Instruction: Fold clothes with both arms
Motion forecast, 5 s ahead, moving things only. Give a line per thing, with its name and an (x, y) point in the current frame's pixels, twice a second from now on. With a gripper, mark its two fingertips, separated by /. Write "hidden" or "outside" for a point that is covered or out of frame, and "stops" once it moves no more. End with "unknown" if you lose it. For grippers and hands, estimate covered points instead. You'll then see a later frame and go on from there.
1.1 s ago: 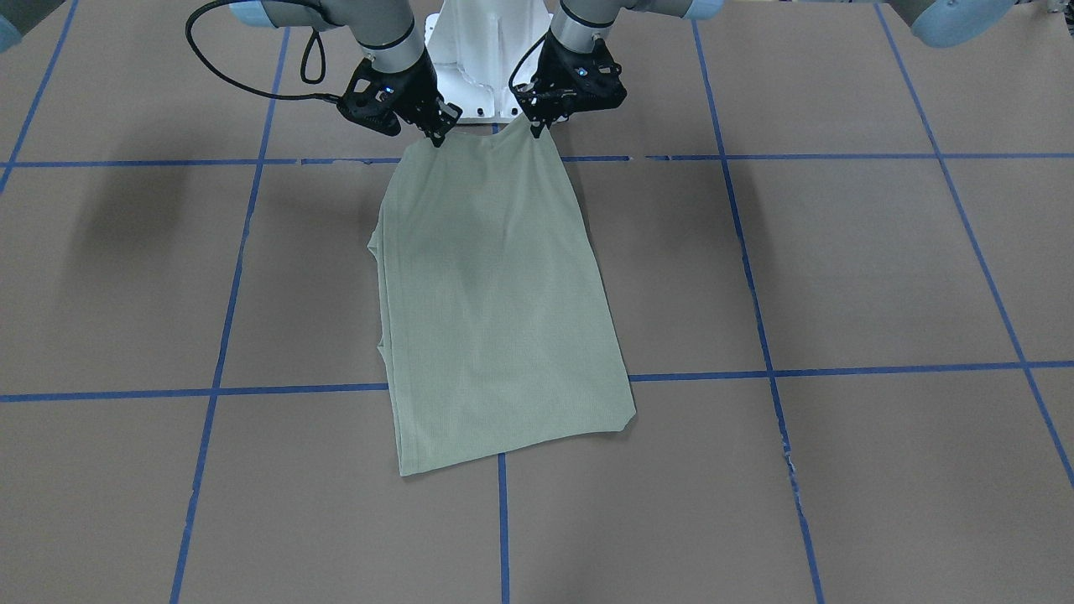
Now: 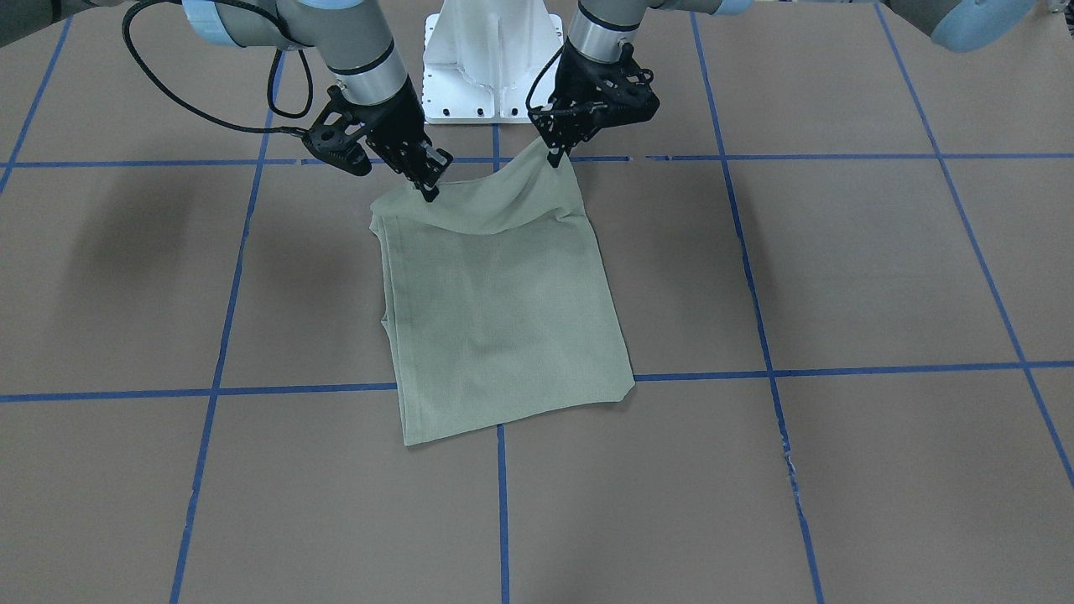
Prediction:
light green garment: (502, 307) (502, 319) (503, 330) (503, 342) stops
robot's left gripper: (561, 185)/(558, 186) (581, 243)/(578, 245) (591, 322)/(587, 323) (674, 406)/(636, 426) (718, 404)/(661, 427) (828, 391)/(761, 398) outside/(989, 375) outside outside outside outside
robot's right gripper: (438, 216)/(436, 215) (458, 294)/(457, 293) (456, 350)/(454, 349) (446, 406)/(422, 388) (458, 413)/(407, 382) (449, 397)/(387, 379) (264, 417)/(189, 412) (29, 396)/outside outside outside outside

